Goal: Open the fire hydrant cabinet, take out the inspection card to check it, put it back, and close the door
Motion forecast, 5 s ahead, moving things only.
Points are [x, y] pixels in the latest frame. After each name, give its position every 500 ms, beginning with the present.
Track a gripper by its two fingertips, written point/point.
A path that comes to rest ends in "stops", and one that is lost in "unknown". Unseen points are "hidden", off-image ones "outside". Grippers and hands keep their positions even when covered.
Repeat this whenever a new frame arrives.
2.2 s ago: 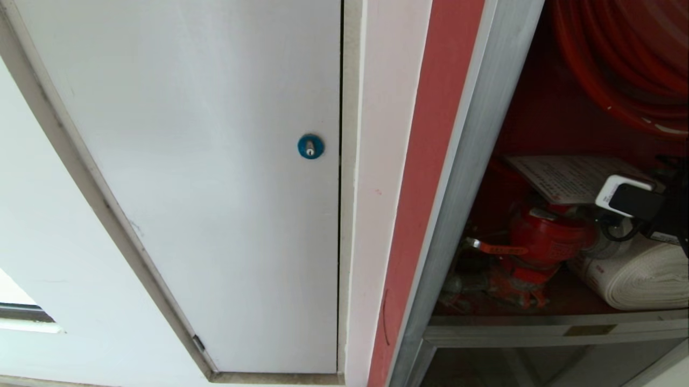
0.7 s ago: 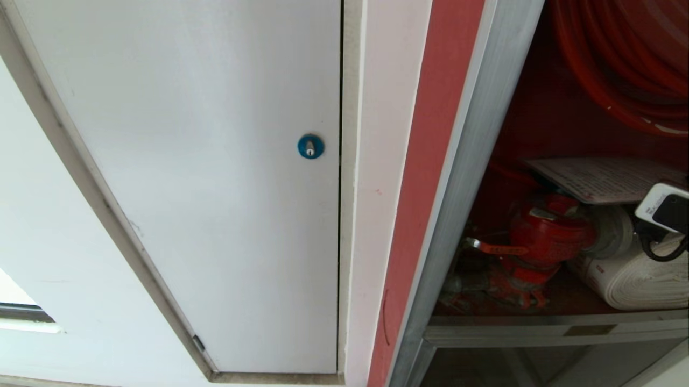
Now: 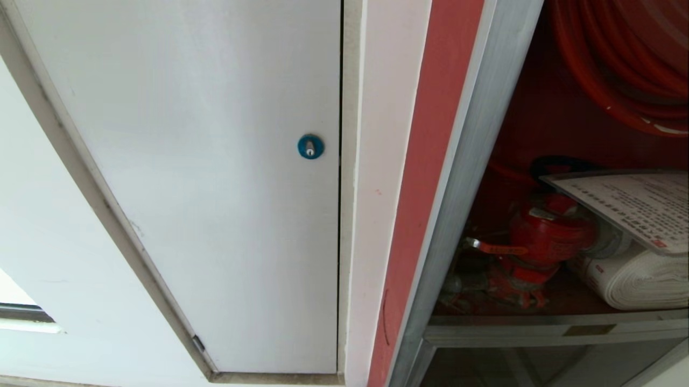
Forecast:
inspection card in clear sleeve: [639, 210] [641, 217] [635, 239] [651, 251] [636, 224] [605, 204] [576, 191] [546, 203] [511, 245] [485, 263] [479, 270]
robot's right gripper: outside outside outside outside outside [655, 343]/[652, 339] [619, 348]/[612, 344] [597, 328]/[591, 325] outside outside outside

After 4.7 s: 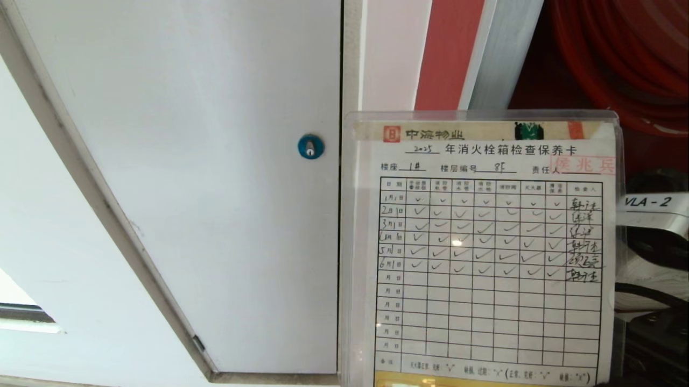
inspection card in clear sleeve: [481, 266] [477, 274] [479, 274] [508, 255] [536, 232] [544, 217] [544, 217] [555, 222] [581, 224] [613, 229] [639, 231]

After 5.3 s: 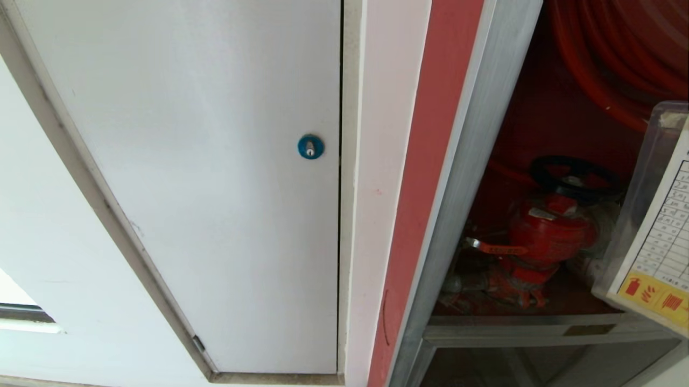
inspection card in clear sleeve: [655, 224] [659, 173] [660, 137] [641, 175] [627, 176] [614, 168] [604, 165] [599, 165] [595, 168] [595, 174] [596, 177]
robot's right gripper: outside outside outside outside outside outside [676, 173]/[677, 171] [661, 167]/[662, 165] [657, 171]/[658, 169] [655, 188]/[671, 155] [664, 211]/outside

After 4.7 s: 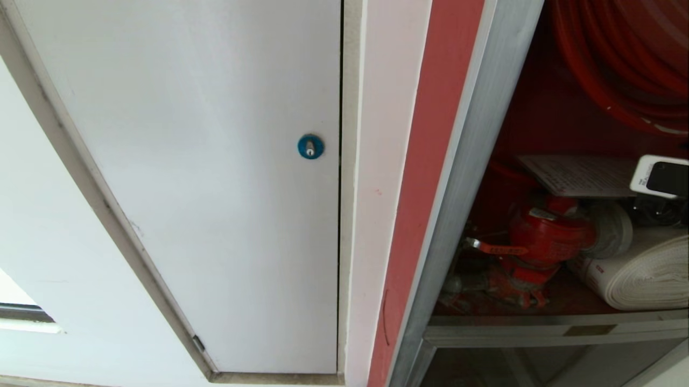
robot's right gripper: [658, 197]/[681, 150] [673, 224]/outside outside outside outside outside outside outside outside outside outside

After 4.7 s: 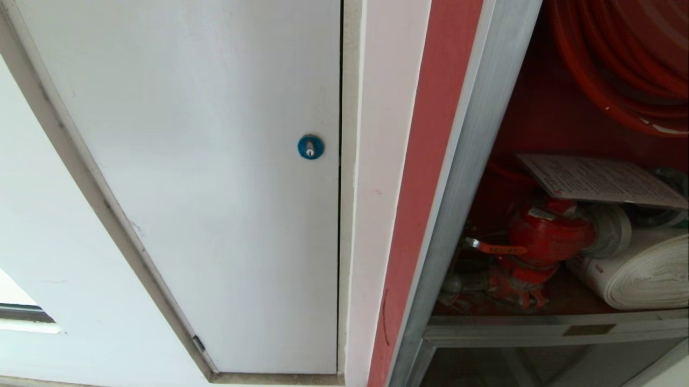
inspection card in clear sleeve: [603, 180] [603, 180] [603, 180] [603, 180] [603, 180] [569, 159] [535, 137] [510, 123] [490, 111] [478, 103] [475, 101]
metal-framed glass cabinet door: hidden hidden hidden hidden hidden hidden [676, 247] [667, 225] [656, 198] [649, 179] [647, 175]

